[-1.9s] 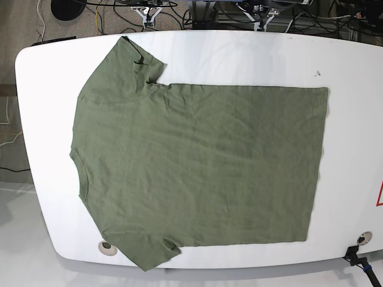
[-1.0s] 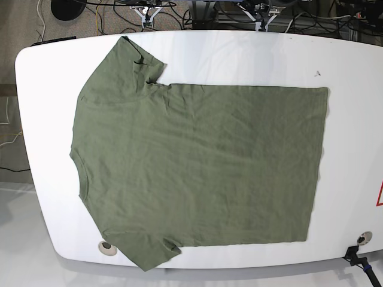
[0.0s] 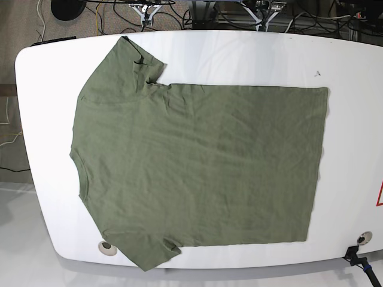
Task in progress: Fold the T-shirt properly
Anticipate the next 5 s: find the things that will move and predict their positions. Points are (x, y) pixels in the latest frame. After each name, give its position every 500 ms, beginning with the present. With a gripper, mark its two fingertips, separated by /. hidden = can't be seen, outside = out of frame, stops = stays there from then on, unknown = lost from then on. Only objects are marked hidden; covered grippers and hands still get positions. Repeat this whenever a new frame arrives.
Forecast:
robot's left gripper: (257, 11)/(257, 11) (258, 8)/(258, 8) (258, 3)/(258, 3) (261, 1)/(261, 1) (262, 3)/(262, 3) (261, 5)/(261, 5) (262, 3)/(262, 3) outside outside (292, 1)/(292, 1) (312, 41)/(312, 41)
robot's right gripper: (152, 2)/(152, 2) (153, 2)/(152, 2) outside outside outside outside outside outside outside outside (111, 22)/(110, 22)

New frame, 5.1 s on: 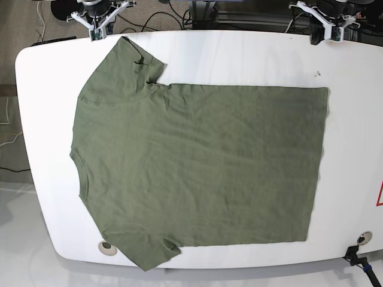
robot's left gripper: (319, 48)/(319, 48) (328, 72)/(326, 71) (334, 85)/(327, 85) (346, 99)/(338, 99) (374, 99)/(364, 102) (372, 100)/(363, 103) (373, 101)/(364, 104) (372, 102)/(363, 105) (371, 101)/(362, 104) (366, 103)/(356, 105) (336, 87)/(322, 88)
robot's right gripper: (108, 34)/(108, 35) (111, 71)/(110, 71) (103, 98)/(92, 99) (102, 99)/(92, 99) (104, 99)/(94, 99) (91, 97)/(81, 96) (78, 105)/(67, 105) (97, 85)/(87, 83) (101, 82)/(91, 81) (100, 82)/(99, 82) (100, 82)/(100, 82)

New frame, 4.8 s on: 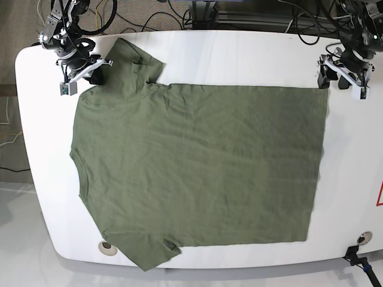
olive green T-shirt: (190, 160) (190, 160) (190, 160) (190, 157) (189, 145) (184, 137) (186, 151) (188, 163) stops
robot's left gripper: (341, 92)/(324, 91) (335, 96)/(323, 99) (328, 99)/(323, 100) (322, 97)/(322, 97) (329, 84)/(329, 84) (330, 91)/(330, 91) (333, 130)/(332, 130) (327, 139)/(327, 139) (318, 142)/(318, 142) (328, 138)/(320, 141) (327, 131)/(319, 133)
robot's right gripper: (100, 82)/(100, 82) (100, 83)/(100, 82) (100, 83)/(100, 83) (98, 81)/(97, 81) (87, 67)/(87, 67) (75, 69)/(74, 69) (77, 124)/(76, 124) (89, 142)/(88, 142) (89, 151)/(89, 151) (94, 152)/(85, 150) (77, 136)/(68, 134)

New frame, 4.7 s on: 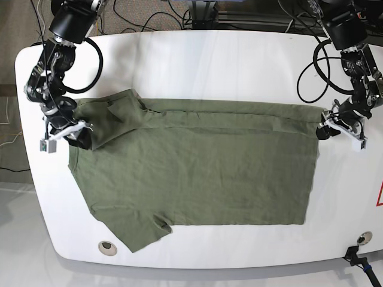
olive green T-shirt: (187, 164) (187, 164) (187, 164) (187, 164) (187, 164) (187, 164) (190, 160) (196, 153) (200, 150) stops
robot's left gripper: (330, 138)/(322, 141) (324, 119)/(317, 122) (321, 125)/(312, 127) (314, 127)/(313, 127) (314, 126)/(313, 126) (314, 125)/(313, 125) (314, 121)/(313, 121) (321, 96)/(320, 96) (319, 99)/(318, 99) (319, 99)/(318, 99) (332, 99)/(324, 100)
robot's right gripper: (89, 150)/(80, 147) (71, 124)/(61, 121) (71, 124)/(61, 122) (71, 124)/(61, 122) (70, 119)/(60, 116) (67, 113)/(64, 112) (60, 109)/(60, 109) (60, 92)/(59, 92) (70, 93)/(69, 93) (66, 108)/(55, 103) (70, 111)/(61, 105)

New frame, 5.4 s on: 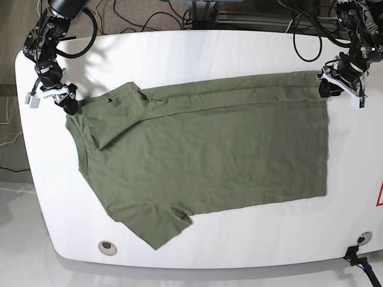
olive green T-shirt: (200, 149) (200, 149) (200, 149) (200, 149) (200, 149) (200, 149) (197, 138) (194, 125) (195, 113) stops
robot's left gripper: (332, 99)/(324, 100) (342, 95)/(334, 97) (341, 89)/(333, 91) (327, 84)/(320, 85) (320, 87)/(313, 88) (315, 88)/(315, 88) (318, 87)/(317, 87) (323, 79)/(323, 79) (328, 68)/(327, 68) (326, 63)/(325, 63) (329, 64)/(315, 61)
robot's right gripper: (73, 115)/(65, 108) (81, 120)/(73, 114) (78, 115)/(77, 114) (77, 113)/(77, 112) (77, 113)/(77, 113) (77, 113)/(77, 113) (78, 101)/(78, 100) (86, 69)/(85, 68) (80, 48)/(79, 48) (78, 61)/(77, 61) (78, 62)/(71, 59)

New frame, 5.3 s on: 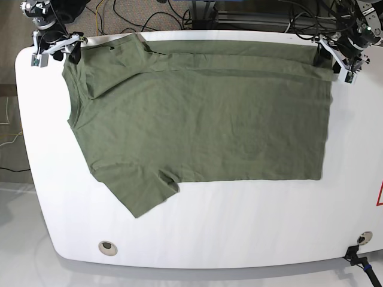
olive green T-shirt: (195, 114) (207, 107) stops
robot's left gripper: (334, 69)/(318, 64) (343, 86)/(325, 81) (345, 122)/(326, 118) (338, 145)/(319, 142) (331, 164)/(315, 163) (333, 168)/(317, 167) (337, 166)/(322, 165) (342, 160)/(327, 161) (344, 160)/(331, 164) (326, 164)/(313, 167) (322, 166)/(322, 166)
robot's right gripper: (77, 64)/(63, 61) (77, 93)/(62, 92) (89, 124)/(73, 124) (95, 159)/(81, 157) (104, 180)/(91, 178) (110, 173)/(97, 170) (126, 169)/(117, 168) (122, 167)/(121, 167) (121, 167)/(121, 166) stops

